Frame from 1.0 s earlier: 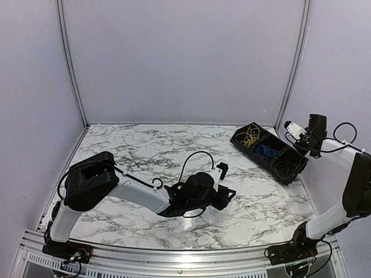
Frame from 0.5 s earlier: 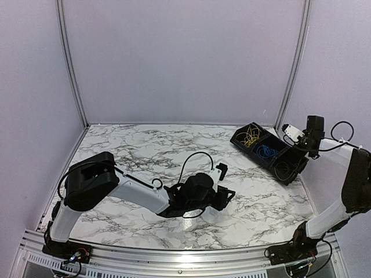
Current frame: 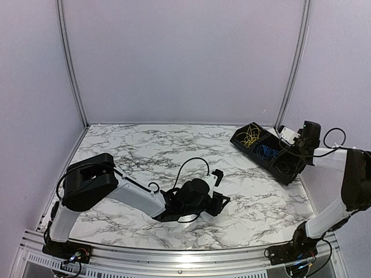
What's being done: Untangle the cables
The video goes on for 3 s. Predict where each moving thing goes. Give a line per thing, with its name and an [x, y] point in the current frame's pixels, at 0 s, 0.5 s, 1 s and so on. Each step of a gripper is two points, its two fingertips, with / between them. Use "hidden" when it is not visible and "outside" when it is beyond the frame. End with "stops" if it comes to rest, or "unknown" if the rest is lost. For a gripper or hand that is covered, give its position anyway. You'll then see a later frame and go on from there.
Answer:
robot's left gripper: [222, 197]/[229, 200] [222, 194]/[230, 198] [222, 195]/[229, 198] [222, 195]/[229, 199] [222, 196]/[229, 199] [222, 196]/[229, 199] [178, 192]/[188, 195]
robot's right gripper: [297, 137]/[297, 137] [291, 151]/[291, 151] [293, 158]/[293, 158] [297, 158]/[299, 155] [295, 154]/[299, 148] [272, 185]/[275, 179] [243, 168]/[252, 151]

